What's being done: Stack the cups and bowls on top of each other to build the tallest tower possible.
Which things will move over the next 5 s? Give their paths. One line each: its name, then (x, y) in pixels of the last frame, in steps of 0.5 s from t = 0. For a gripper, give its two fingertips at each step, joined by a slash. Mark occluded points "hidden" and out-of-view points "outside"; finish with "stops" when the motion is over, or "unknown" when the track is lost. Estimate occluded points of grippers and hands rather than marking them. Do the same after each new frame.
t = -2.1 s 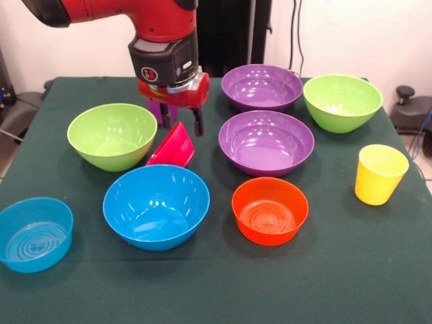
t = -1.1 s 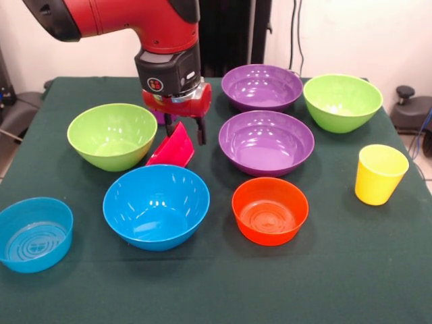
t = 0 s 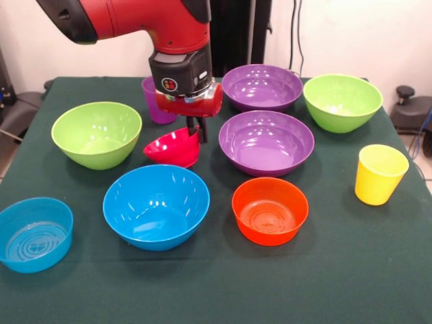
small pink bowl: (172, 148) (177, 144) (175, 119) (188, 94) (258, 87) (292, 93) (286, 102) (274, 111) (273, 119) (275, 122) (275, 127)
gripper: (198, 139)/(198, 139) (201, 135)/(201, 135) (202, 108)/(202, 108) (217, 81)/(217, 81) (287, 72)/(287, 72) (323, 81)/(323, 81) (311, 91)/(311, 91) (299, 103)/(299, 103) (297, 110)/(297, 110) (300, 113)/(300, 113) (300, 118)/(300, 118)

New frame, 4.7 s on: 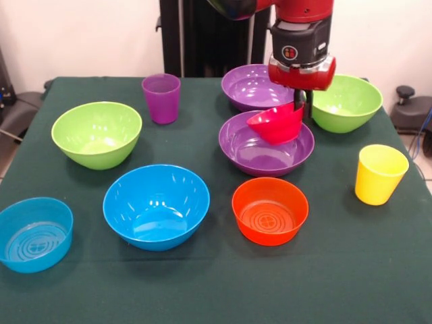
small pink bowl: (276, 124) (274, 129) (273, 138) (276, 152) (275, 151) (275, 151) (275, 151) (276, 152) (277, 153) (277, 153) (287, 153)
shallow purple bowl: (267, 144) (267, 144) (267, 144) (267, 144) (267, 144) (267, 144) (267, 144) (268, 144) (268, 144) (268, 144) (278, 151)
gripper: (300, 115)/(300, 115) (300, 120)/(300, 120) (297, 127)/(297, 127) (289, 125)/(312, 130) (291, 127)/(314, 131) (292, 127)/(315, 131) (294, 132)/(317, 137) (298, 145)/(320, 150) (298, 151)/(320, 156) (296, 152)/(318, 157) (310, 153)/(310, 153)

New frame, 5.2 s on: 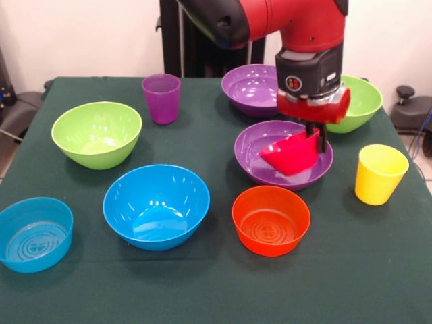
small pink bowl: (290, 153) (298, 137) (293, 137) (286, 149) (281, 154) (273, 144) (267, 128) (266, 124) stops
gripper: (313, 150)/(313, 150) (325, 132)/(325, 132) (321, 132)/(321, 132) (312, 142)/(312, 142) (306, 150)/(306, 150) (297, 141)/(297, 141) (292, 122)/(292, 122) (293, 118)/(293, 118) (286, 121)/(286, 121) stops

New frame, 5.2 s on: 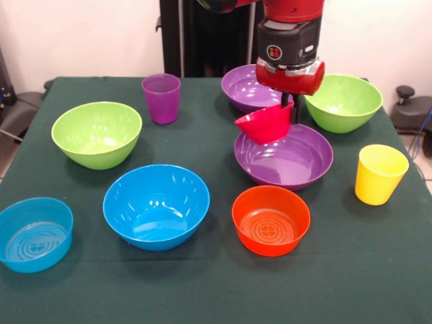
small pink bowl: (265, 123) (265, 123) (277, 144) (281, 148) stops
gripper: (288, 120)/(288, 120) (287, 119)/(288, 119) (281, 115)/(303, 120) (288, 110)/(310, 115) (305, 93)/(328, 100) (345, 61)/(359, 72) (366, 68)/(350, 76) (358, 108)/(330, 112) (321, 117)/(294, 121) (262, 134)/(236, 136) (279, 155)/(253, 157)

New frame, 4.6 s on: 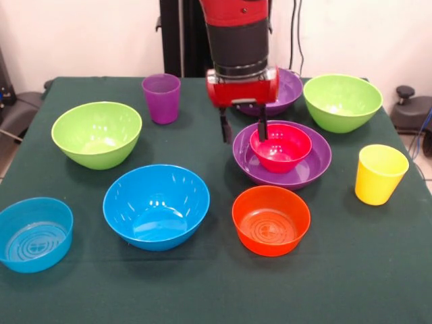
gripper: (261, 136)/(235, 138) (282, 157)/(256, 158) (293, 156)/(266, 159) (286, 162)/(256, 165) (239, 178)/(208, 180) (170, 180)/(140, 180) (150, 182)/(121, 182) (159, 187)/(132, 187) (150, 183)/(122, 184) (135, 176)/(108, 176) (138, 180)/(111, 180)

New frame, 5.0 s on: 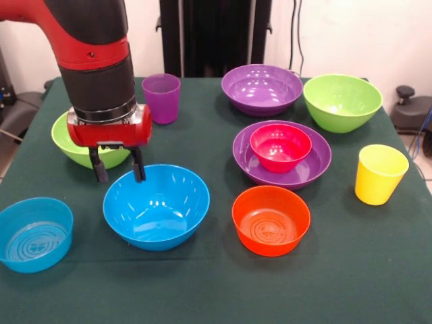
large blue bowl: (156, 207) (155, 205) (146, 204) (153, 205) (162, 207) (164, 207) (164, 207) (166, 207) (176, 207) (181, 207) (192, 208)
gripper: (138, 180)/(111, 180) (141, 193)/(115, 194) (135, 195)/(109, 196) (136, 195)/(111, 196) (134, 194)/(107, 195) (128, 191)/(100, 192) (131, 192)/(103, 193) (141, 197)/(115, 198) (157, 206)/(131, 209) (165, 209)/(140, 212) (154, 211)/(153, 212)

